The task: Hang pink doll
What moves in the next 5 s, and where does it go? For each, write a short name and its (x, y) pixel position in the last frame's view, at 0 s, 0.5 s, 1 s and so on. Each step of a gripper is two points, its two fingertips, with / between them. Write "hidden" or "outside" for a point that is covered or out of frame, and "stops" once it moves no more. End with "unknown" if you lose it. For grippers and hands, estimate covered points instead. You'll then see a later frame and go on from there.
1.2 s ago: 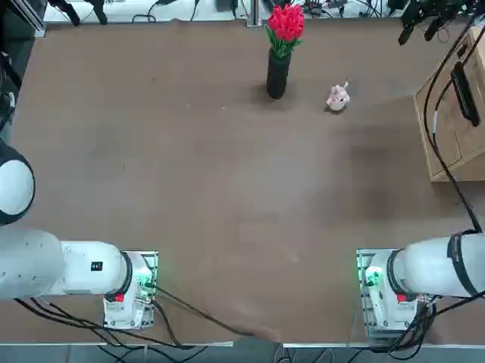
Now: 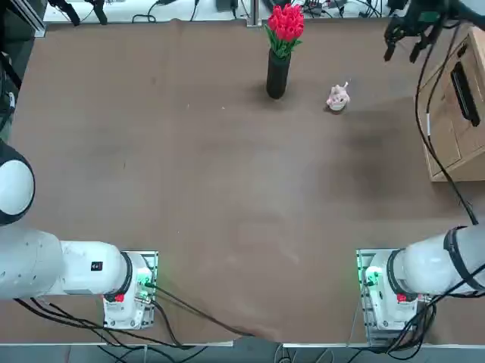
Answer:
pink plush doll: (338, 98) (338, 98) (338, 98) (338, 98) (338, 98) (337, 98) (354, 84) (376, 65) (401, 51) (427, 50) (431, 52)
right gripper: (386, 61)/(412, 62) (350, 67)/(373, 74) (323, 75)/(339, 89) (320, 88)/(334, 103) (323, 94)/(334, 107) (326, 97)/(333, 107) (343, 84)/(347, 91) (365, 65)/(367, 71) (388, 50)/(390, 55) (413, 47)/(416, 52) (418, 48)/(421, 54)

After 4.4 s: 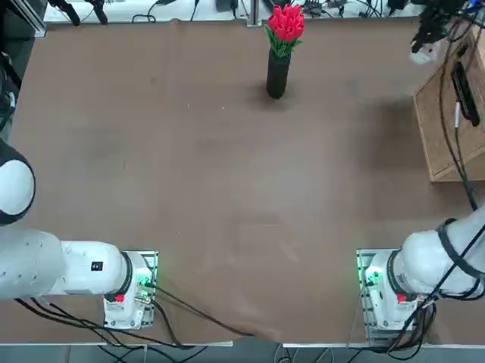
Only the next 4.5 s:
pink plush doll: (426, 50) (430, 52) (433, 53) (437, 55) (437, 59) (437, 63) stops
right gripper: (412, 47)/(415, 52) (417, 47)/(419, 53) (421, 48)/(424, 55) (426, 48)/(429, 56) (426, 48)/(430, 58) (427, 48)/(431, 61) (427, 48)/(432, 63) (431, 26)/(439, 51) (424, 10)/(440, 25) (412, 9)/(440, 15)

